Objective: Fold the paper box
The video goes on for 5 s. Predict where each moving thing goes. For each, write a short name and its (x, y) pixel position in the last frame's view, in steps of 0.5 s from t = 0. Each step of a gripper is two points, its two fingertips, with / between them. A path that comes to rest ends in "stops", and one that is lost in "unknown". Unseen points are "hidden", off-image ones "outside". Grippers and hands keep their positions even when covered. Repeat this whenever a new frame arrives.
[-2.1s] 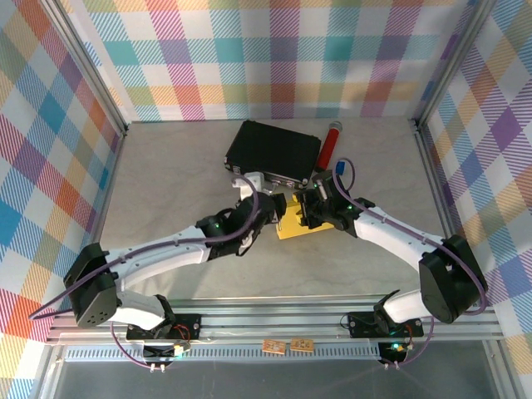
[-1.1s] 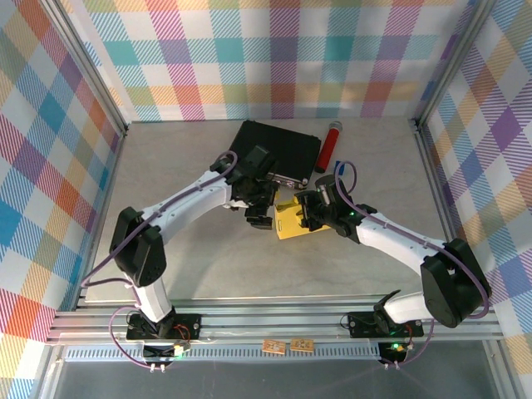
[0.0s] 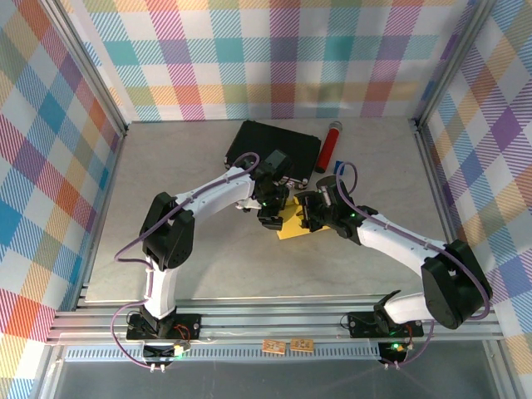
robot's left gripper: (280, 226)/(285, 208) (282, 225)/(285, 213) (282, 226)/(285, 215) (258, 232)/(260, 222) (256, 231)/(258, 221) (257, 232)/(259, 223) (257, 232)/(259, 223) (260, 234)/(263, 222) (262, 233)/(265, 219) (262, 231)/(265, 217) (272, 232)/(276, 214)
robot's right gripper: (295, 201)/(297, 214) (296, 202)/(298, 216) (299, 204)/(304, 228) (320, 193)/(327, 218) (321, 199)/(336, 214) (314, 197)/(324, 219) (317, 203)/(321, 224) (320, 206)/(320, 219) stops

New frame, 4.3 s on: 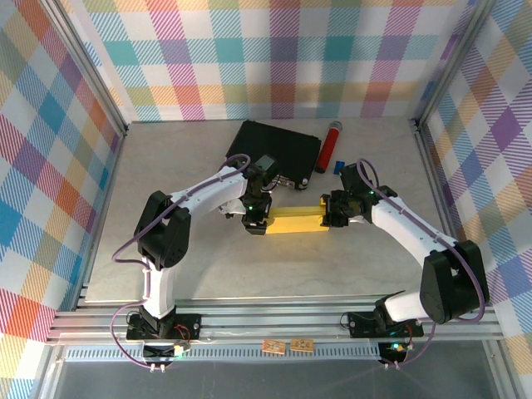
robot's left gripper: (262, 233)/(265, 218) (263, 232)/(266, 216) (272, 231)/(276, 214) (268, 227)/(271, 215) (262, 226)/(264, 214) stops
robot's right gripper: (320, 208)/(319, 220) (320, 207)/(319, 219) (318, 207)/(318, 218) (316, 205)/(316, 222) (329, 185)/(341, 202) (333, 211)/(344, 212) (329, 212)/(338, 210) (325, 211)/(335, 208) (326, 208)/(333, 206) (328, 203)/(328, 203) (326, 201)/(326, 201)

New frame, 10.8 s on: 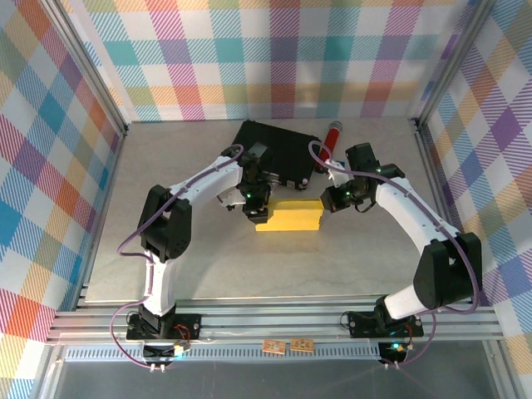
yellow paper box: (288, 214) (288, 216) (288, 217) (288, 217) (288, 217) (288, 216) (289, 214) (280, 229) stops
robot's left gripper: (264, 220)/(266, 207) (264, 222)/(265, 210) (264, 222)/(265, 210) (264, 222)/(265, 211) (264, 222)/(265, 211) (264, 222)/(266, 209) (266, 215)/(268, 198) (249, 235)/(256, 217) (220, 247)/(238, 223) (157, 209)/(182, 187) (148, 226)/(178, 218)
robot's right gripper: (322, 204)/(322, 204) (321, 210)/(322, 209) (313, 215)/(324, 213) (322, 198)/(330, 211) (318, 209)/(321, 216) (320, 212)/(321, 215) (320, 216)/(321, 219) (310, 246)/(316, 250) (318, 226)/(331, 232) (363, 193)/(395, 201) (347, 212)/(375, 211)

